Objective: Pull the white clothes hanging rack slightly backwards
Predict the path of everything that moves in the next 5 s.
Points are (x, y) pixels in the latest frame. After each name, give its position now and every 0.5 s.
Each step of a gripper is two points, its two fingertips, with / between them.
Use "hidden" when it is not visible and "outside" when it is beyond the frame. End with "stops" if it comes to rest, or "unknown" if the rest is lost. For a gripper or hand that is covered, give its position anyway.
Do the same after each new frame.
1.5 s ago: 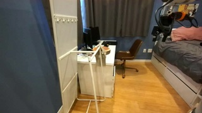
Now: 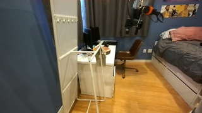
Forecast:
gripper: (136, 35)/(128, 34) (120, 36)/(112, 36) (120, 37)/(112, 36) (119, 37)/(110, 36) (111, 44)/(103, 41) (105, 50)/(97, 46) (103, 52)/(96, 48) (102, 52)/(95, 48) (100, 53)/(95, 49) (97, 52)/(95, 51) (98, 52)/(96, 51)

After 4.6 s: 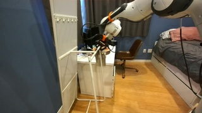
white clothes hanging rack: (74, 56) (75, 57) (76, 57) (78, 57) (81, 58) (83, 58) stops
grey cloth: (101, 57) (102, 57) (103, 58) (106, 59) (109, 60) (113, 61) (115, 61) stops
gripper: (97, 52)/(96, 51) (98, 52)/(96, 51) (99, 53)/(97, 52) (102, 54)/(100, 53) (105, 55)/(103, 54) (107, 56)/(105, 55) (110, 57)/(108, 55) (114, 51)/(109, 48) (118, 47)/(108, 42) (126, 41)/(115, 40) (133, 36)/(122, 39)

